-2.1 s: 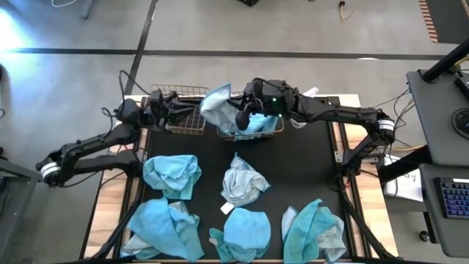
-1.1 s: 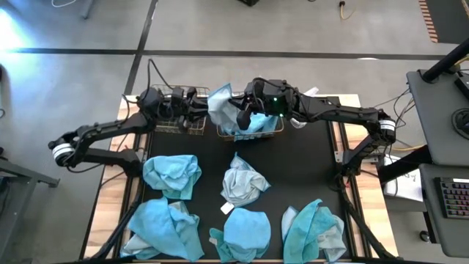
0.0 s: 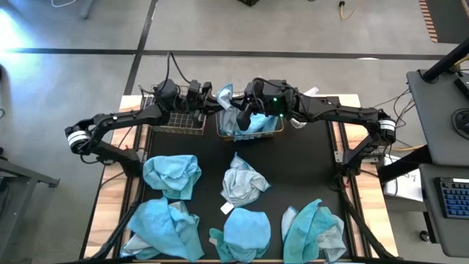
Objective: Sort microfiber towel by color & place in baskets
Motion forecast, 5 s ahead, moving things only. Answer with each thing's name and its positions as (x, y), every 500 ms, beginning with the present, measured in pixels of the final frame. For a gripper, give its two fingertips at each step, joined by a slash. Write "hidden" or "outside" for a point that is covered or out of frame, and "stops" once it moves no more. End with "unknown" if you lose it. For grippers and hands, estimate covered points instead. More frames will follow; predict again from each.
pale grey-blue towel: (229, 111) (229, 114) (229, 116) (226, 117) (214, 109) (201, 101) (179, 86) (173, 87) (171, 97) (175, 111) (179, 119)
left gripper: (225, 107)/(225, 103) (225, 107)/(225, 104) (226, 107)/(226, 104) (223, 104)/(223, 101) (204, 91)/(203, 88) (185, 78)/(184, 75) (168, 65)/(167, 62) (162, 66)/(161, 63) (162, 78)/(161, 75) (161, 102)/(163, 90) (162, 116)/(166, 101)
right gripper: (229, 102)/(229, 99) (230, 105)/(232, 99) (232, 107)/(234, 99) (236, 110)/(238, 99) (245, 113)/(246, 102) (254, 115)/(255, 104) (256, 116)/(256, 105) (256, 116)/(256, 105) (255, 117)/(256, 107) (256, 119)/(257, 111) (256, 123)/(256, 116)

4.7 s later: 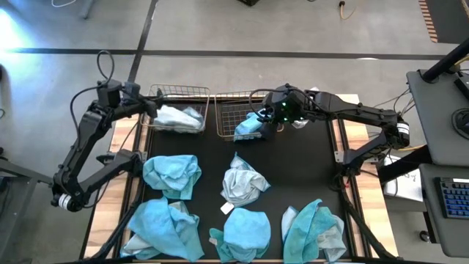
left gripper: (160, 114)/(164, 96) (164, 117)/(168, 104) (168, 121)/(171, 111) (173, 125)/(175, 119) (183, 131)/(186, 126) (184, 144)/(187, 137) (189, 157)/(191, 152) (192, 160)/(194, 155) (195, 163)/(196, 157) stops
right gripper: (256, 120)/(257, 112) (255, 125)/(256, 118) (253, 130)/(254, 124) (252, 133)/(253, 128) (251, 136)/(251, 131) (254, 142)/(254, 136) (255, 143)/(254, 137) (251, 147)/(251, 140) (248, 153)/(247, 146) (245, 167)/(243, 156) (243, 172)/(241, 160)

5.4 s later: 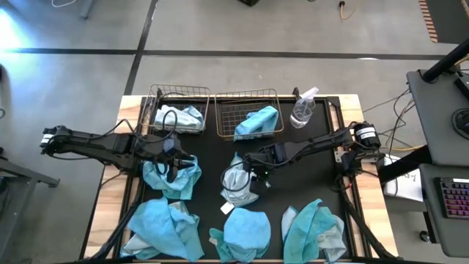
pale grey-blue towel with white tag: (243, 183) (243, 183) (243, 183) (243, 183) (244, 183) (244, 183) (246, 184) (248, 185) (249, 185) (248, 185) (238, 170)
left gripper: (194, 165)/(195, 158) (206, 174)/(208, 166) (218, 183)/(222, 174) (223, 182)/(226, 172) (228, 182)/(231, 169) (232, 181)/(235, 167) (237, 180)/(239, 168) (241, 178)/(243, 169) (242, 176)/(243, 171) (241, 172)/(242, 169) (233, 153)/(234, 149)
right gripper: (243, 172)/(240, 160) (243, 172)/(241, 160) (244, 172)/(242, 160) (248, 169)/(246, 157) (252, 166)/(251, 154) (256, 163)/(255, 152) stops

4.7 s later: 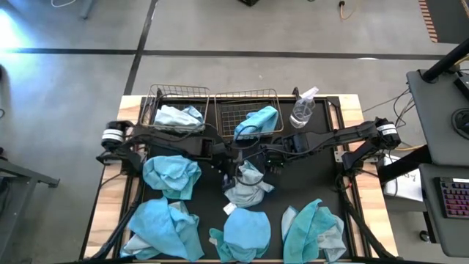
pale grey-blue towel with white tag: (247, 185) (232, 160) (221, 125) (183, 97) (167, 90) (158, 79) (170, 103) (176, 115) stops
left gripper: (240, 169)/(241, 166) (228, 142)/(229, 138) (202, 106)/(202, 101) (165, 73)/(164, 69) (148, 64)/(146, 60) (146, 58)/(144, 53) (155, 70)/(146, 59) (169, 86)/(162, 73) (193, 128)/(192, 115) (180, 162)/(183, 150) (175, 176)/(179, 164)

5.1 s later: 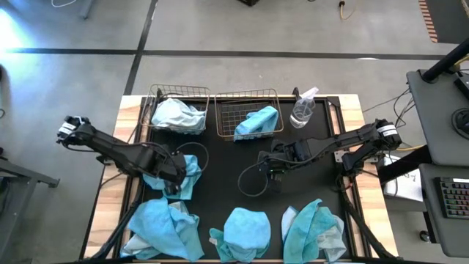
sky blue towel: (171, 173) (171, 173) (171, 172) (172, 171) (179, 169) (185, 153) (196, 130) (210, 110) (224, 101) (231, 106) (239, 111)
left gripper: (174, 178)/(178, 167) (173, 180)/(178, 170) (175, 178)/(177, 175) (176, 176)/(178, 173) (180, 170)/(182, 167) (184, 148)/(185, 144) (190, 122)/(190, 119) (202, 99)/(202, 95) (220, 88)/(218, 85) (230, 94)/(229, 89) (240, 99)/(240, 94)

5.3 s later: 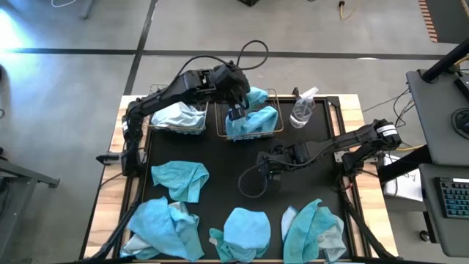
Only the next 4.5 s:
left gripper: (246, 102)/(246, 97) (237, 113)/(240, 105) (228, 124)/(233, 114) (216, 146)/(223, 137) (199, 166)/(209, 157) (184, 172)/(193, 164) (180, 183)/(190, 175) (175, 196)/(185, 188) (174, 200)/(184, 194) (180, 207)/(190, 200)

